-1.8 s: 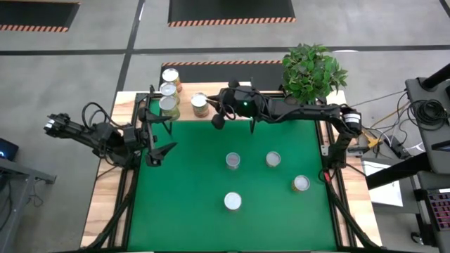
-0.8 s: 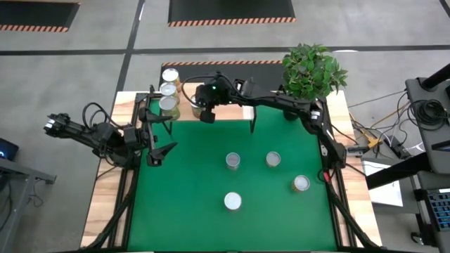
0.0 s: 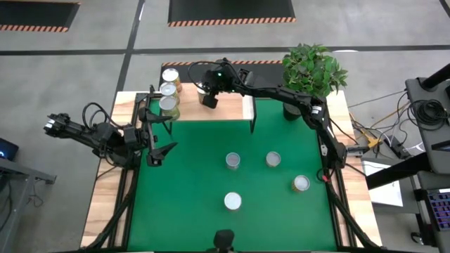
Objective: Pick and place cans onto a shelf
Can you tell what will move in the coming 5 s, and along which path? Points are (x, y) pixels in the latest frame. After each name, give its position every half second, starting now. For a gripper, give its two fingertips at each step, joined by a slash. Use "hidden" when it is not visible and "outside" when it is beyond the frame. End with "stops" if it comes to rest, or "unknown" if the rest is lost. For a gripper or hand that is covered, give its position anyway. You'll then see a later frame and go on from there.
tall can with greenish label: (233, 202) (233, 202) (233, 202) (233, 202) (233, 202) (233, 202) (233, 202) (234, 203) (237, 204) (238, 200) (234, 179)
robot's left gripper: (172, 118)/(177, 142) (173, 118)/(178, 142) (180, 122)/(184, 146) (190, 133)/(192, 157) (203, 163)/(201, 186) (213, 190)/(211, 206) (217, 196)/(217, 205) (224, 197)/(224, 202) (227, 201)/(228, 205) (218, 196)/(217, 200) (205, 180)/(205, 185)
robot's right gripper: (203, 83)/(203, 83) (201, 86)/(201, 86) (212, 135)/(212, 135) (234, 182)/(234, 182) (249, 201)/(249, 201) (249, 219)/(248, 207) (242, 216)/(243, 199) (235, 213)/(239, 197) (234, 212)/(236, 198) (238, 211)/(239, 196) (233, 188)/(234, 172)

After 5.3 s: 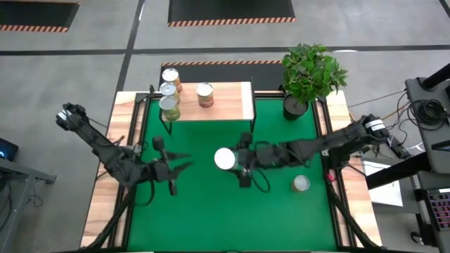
tall can with greenish label: (225, 160) (219, 138) (213, 117) (210, 108) (210, 108) (210, 108) (210, 108) (206, 109) stops
robot's left gripper: (193, 156)/(194, 161) (174, 133)/(176, 138) stops
robot's right gripper: (222, 166)/(223, 150) (210, 127)/(212, 113) (208, 113)/(210, 100) (208, 114)/(211, 99) (209, 111)/(213, 96) (216, 113)/(219, 97) (224, 106)/(225, 102) (215, 106)/(216, 106) (216, 115)/(216, 115) (219, 157)/(219, 156) (222, 166)/(222, 165)

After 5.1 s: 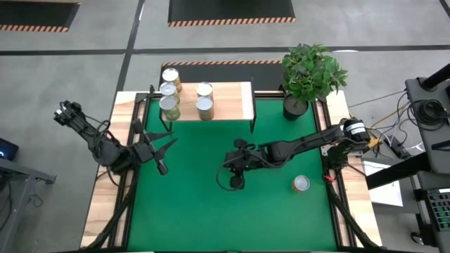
small can with dark label: hidden hidden (233, 162) (233, 162) (233, 162) (232, 161) (232, 161) (231, 149) (231, 119) (229, 100) (228, 100)
robot's right gripper: (222, 165)/(222, 165) (223, 164)/(223, 163) (225, 161)/(225, 157) (231, 168)/(232, 153) (232, 168)/(234, 152) (229, 168)/(231, 152) (227, 166)/(229, 155) (224, 160)/(226, 147) (224, 126)/(228, 112) (223, 103)/(229, 92) (223, 102)/(229, 91)

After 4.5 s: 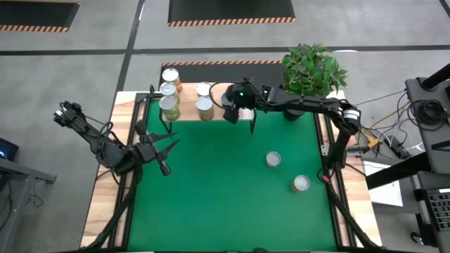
robot's right gripper: (223, 103)/(229, 92) (223, 102)/(229, 91) (222, 104)/(229, 91) (223, 99)/(231, 85) (234, 104)/(235, 101) (229, 101)/(229, 101) (230, 105)/(230, 105) (244, 158)/(244, 158) (295, 181)/(295, 181) (299, 181)/(305, 180) (293, 189)/(309, 183)

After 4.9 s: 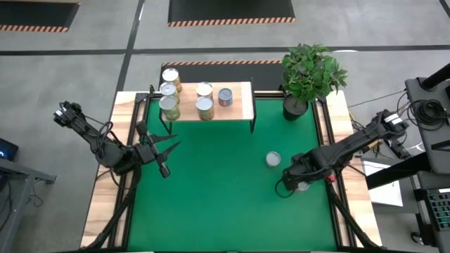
small can with orange label: (300, 184) hidden hidden hidden hidden hidden hidden hidden (228, 108) (229, 110) (228, 111)
robot's right gripper: (293, 189)/(309, 183) (294, 191)/(309, 184) (293, 192)/(304, 187) (284, 187)/(296, 181) (251, 169)/(261, 160) (229, 131)/(237, 121) (230, 120)/(238, 110) (227, 118)/(236, 106) (228, 114)/(237, 102) (243, 114)/(247, 109) (239, 115)/(239, 114)

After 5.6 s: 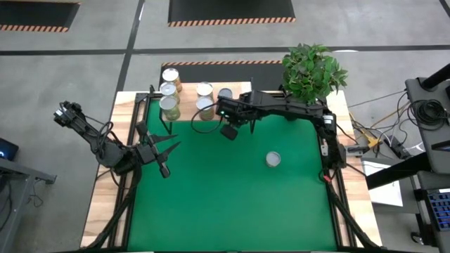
small can with silver lid: (273, 160) (273, 160) (273, 160) (273, 160) hidden (273, 160) (273, 160) (273, 160) hidden (263, 159) (255, 158)
robot's right gripper: (233, 119)/(233, 118) (228, 117)/(228, 117) (228, 119)/(228, 119) (239, 156)/(239, 155) (270, 175)/(270, 174) (272, 161)/(272, 161) (270, 166)/(277, 159) (271, 171)/(279, 158) (264, 167)/(271, 157) (260, 166)/(267, 156) (244, 160)/(250, 148)

